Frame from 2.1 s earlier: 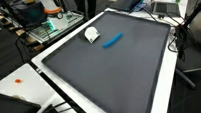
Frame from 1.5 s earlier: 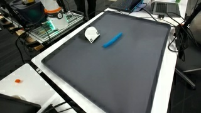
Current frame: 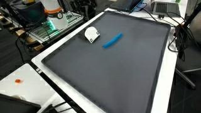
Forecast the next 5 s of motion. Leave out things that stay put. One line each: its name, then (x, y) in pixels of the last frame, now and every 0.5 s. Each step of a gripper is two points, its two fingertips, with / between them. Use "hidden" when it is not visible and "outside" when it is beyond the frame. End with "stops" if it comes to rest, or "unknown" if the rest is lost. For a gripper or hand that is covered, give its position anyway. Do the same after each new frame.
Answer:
white dough cutter: (92, 34) (92, 34) (92, 34) (92, 34) (92, 34) (92, 34) (93, 34) (96, 32) (104, 25) (114, 18) (118, 20)
gripper: (82, 15)/(95, 13) (84, 21)/(96, 20) (85, 24)/(96, 25) (86, 27)/(96, 27) (87, 30)/(96, 30) (91, 32)/(94, 32) (94, 31)/(95, 31) (97, 29)/(97, 29) (104, 22)/(105, 22) (113, 15)/(114, 15) (116, 19)/(117, 18)

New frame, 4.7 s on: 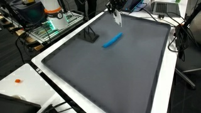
white dough cutter: (117, 18) (119, 22) (120, 25) (122, 27) (122, 30) (122, 31) (121, 31) (121, 32) (121, 32) (121, 31) (122, 30)
gripper: (115, 16)/(116, 16) (116, 21)/(117, 20) (117, 25)/(117, 24) (119, 27)/(119, 26) (119, 29)/(120, 28) (119, 30)/(120, 29) (119, 31)/(119, 30) (118, 31)/(119, 30) (118, 31)/(119, 30) stops

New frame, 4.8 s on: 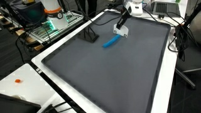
white dough cutter: (121, 31) (123, 28) (123, 28) (121, 30) (119, 32) (118, 33) (117, 34) (117, 34) (117, 34) (118, 33) (119, 32)
gripper: (118, 30)/(119, 29) (119, 28)/(120, 27) (120, 26)/(121, 25) (118, 29)/(118, 28) (116, 31)/(117, 30) (115, 32)/(116, 31) (114, 33)/(115, 32) (115, 33)/(115, 32) stops

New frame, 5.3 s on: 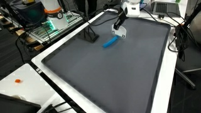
white dough cutter: (119, 31) (120, 30) (118, 33) (117, 34) (116, 35) (115, 35) stops
gripper: (116, 30)/(117, 29) (117, 29)/(118, 28) (115, 32)/(116, 31) (113, 33)/(114, 32) (112, 34)/(113, 33) stops

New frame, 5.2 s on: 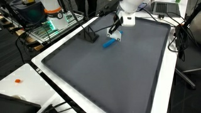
white dough cutter: (114, 34) (114, 34) (115, 33) (114, 34) (112, 36) (112, 37) stops
gripper: (111, 33)/(112, 33) (111, 33)/(112, 32) (113, 31)/(113, 30) (111, 33)/(111, 32) (109, 35)/(110, 35) stops

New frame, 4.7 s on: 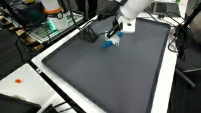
white dough cutter: (112, 39) (112, 38) (113, 35) (112, 29) (106, 24) (98, 23) (93, 26) (93, 28) (93, 29) (93, 31) (93, 33)
gripper: (109, 37)/(110, 37) (109, 36)/(110, 36) (110, 34)/(111, 34) (109, 28)/(110, 27) (104, 21)/(105, 21) (97, 21)/(98, 21) (93, 23)/(95, 23) (94, 25)/(95, 25) (94, 26)/(95, 26) (94, 29)/(95, 29) (94, 30)/(95, 30)

